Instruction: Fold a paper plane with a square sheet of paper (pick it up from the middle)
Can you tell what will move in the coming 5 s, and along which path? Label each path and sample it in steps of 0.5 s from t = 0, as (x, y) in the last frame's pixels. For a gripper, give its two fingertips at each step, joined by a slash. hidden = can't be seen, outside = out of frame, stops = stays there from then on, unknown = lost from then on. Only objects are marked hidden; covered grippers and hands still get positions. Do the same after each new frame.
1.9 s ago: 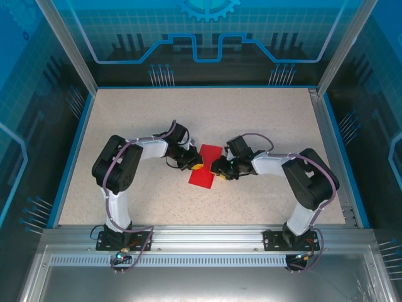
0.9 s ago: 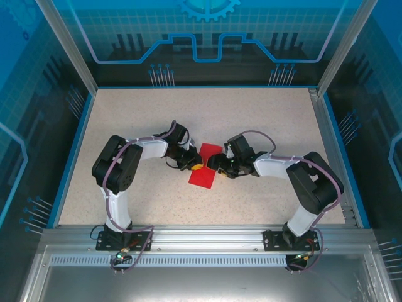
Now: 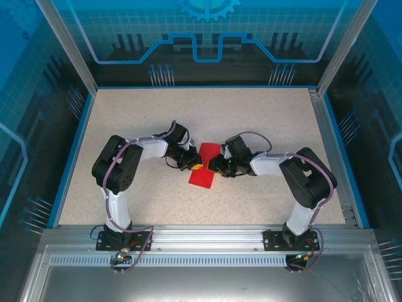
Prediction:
red folded paper: (205, 165) (207, 163) (220, 148) (239, 151) (223, 163) (217, 167) (214, 166) stops
robot's left gripper: (201, 167)/(202, 166) (201, 162)/(203, 161) (187, 149)/(189, 147) (172, 151)/(176, 148) (157, 156)/(164, 150) (165, 162)/(172, 156) (172, 161)/(179, 155) (182, 158)/(188, 152) (200, 156)/(207, 153) (206, 155)/(212, 152) (205, 161)/(211, 157)
robot's right gripper: (209, 168)/(213, 171) (209, 168)/(211, 169) (221, 147)/(222, 147) (243, 152)/(244, 152) (204, 172)/(213, 170) (215, 171)/(219, 172) (211, 174)/(215, 176) (212, 169)/(217, 172) (232, 171)/(241, 176) (228, 174)/(236, 178) (221, 175)/(230, 179)

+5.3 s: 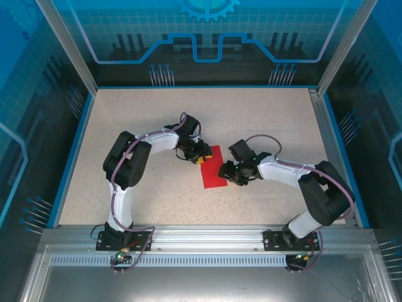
robot's right gripper: (221, 176)/(230, 180) (221, 177)/(230, 182) (221, 180)/(229, 183) (220, 180)/(229, 184) (220, 180)/(228, 184) (217, 178)/(225, 182) (212, 170)/(222, 174) (212, 167)/(219, 170) stops

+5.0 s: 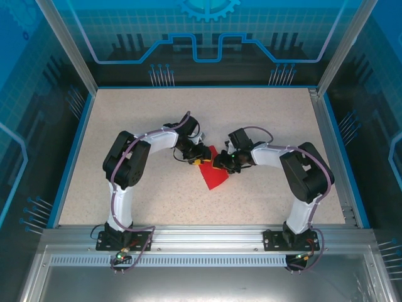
robot's left gripper: (202, 163)/(210, 161) (202, 158)/(210, 155) (200, 162)/(208, 158) (201, 167)/(206, 164) (201, 166)/(205, 164) (202, 163)/(208, 161) (197, 158)/(208, 156) (211, 177)/(224, 183) (211, 174)/(223, 182) (215, 174)/(216, 176) (214, 169)/(214, 169)
robot's right gripper: (214, 167)/(219, 169) (216, 171)/(219, 172) (216, 172)/(218, 174) (212, 168)/(219, 171) (211, 163)/(216, 165) (211, 164)/(213, 165) (212, 163)/(213, 163) (212, 163)/(213, 164) (212, 163)/(213, 164) (212, 163)/(213, 164) (217, 162)/(222, 165)

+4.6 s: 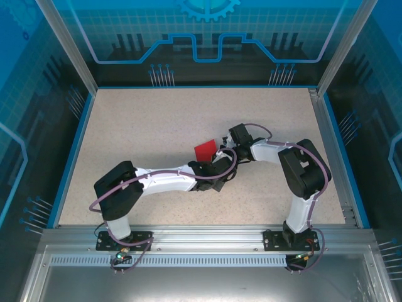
robot's left gripper: (215, 175)/(215, 175) (213, 168)/(213, 169) (207, 171)/(208, 171) (208, 171)/(208, 172) (201, 167)/(202, 167) (198, 167)/(198, 167) stops
robot's right gripper: (212, 163)/(213, 164) (219, 160)/(224, 163) (217, 156)/(219, 157) (211, 154)/(213, 155) (211, 155)/(213, 156) (211, 155)/(213, 156) (211, 155)/(213, 156) (211, 155)/(213, 156) (211, 155)/(213, 156) (212, 155)/(215, 156) (219, 164)/(219, 164)

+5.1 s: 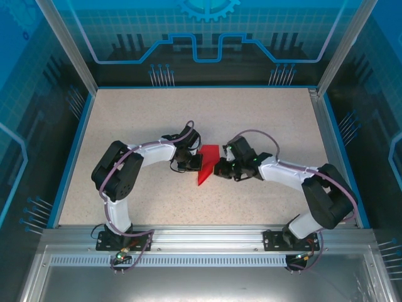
robot's right gripper: (215, 172)/(215, 172) (200, 181)/(200, 181) (197, 181)/(197, 181) (199, 185)/(199, 185) (201, 177)/(201, 177) (206, 178)/(206, 178) (208, 173)/(208, 173) (209, 173)/(209, 173) (211, 162)/(211, 162) (213, 167)/(213, 167) (217, 160)/(218, 160)

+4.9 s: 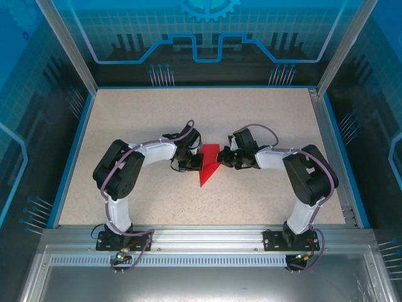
robot's left gripper: (199, 170)/(199, 170) (199, 170)/(199, 170) (199, 170)/(200, 170) (199, 170)/(199, 170) (199, 170)/(199, 170) (197, 170)/(201, 170) (202, 161)/(206, 160) (208, 174)/(210, 173) (206, 179)/(207, 179) stops
robot's right gripper: (217, 160)/(218, 160) (217, 163)/(217, 163) (217, 160)/(217, 160) (217, 164)/(217, 164) (211, 165)/(211, 165) (212, 168)/(212, 168) (212, 168)/(212, 168) (212, 168)/(212, 168) (212, 167)/(213, 167) (209, 164)/(209, 164) (216, 165)/(216, 165)

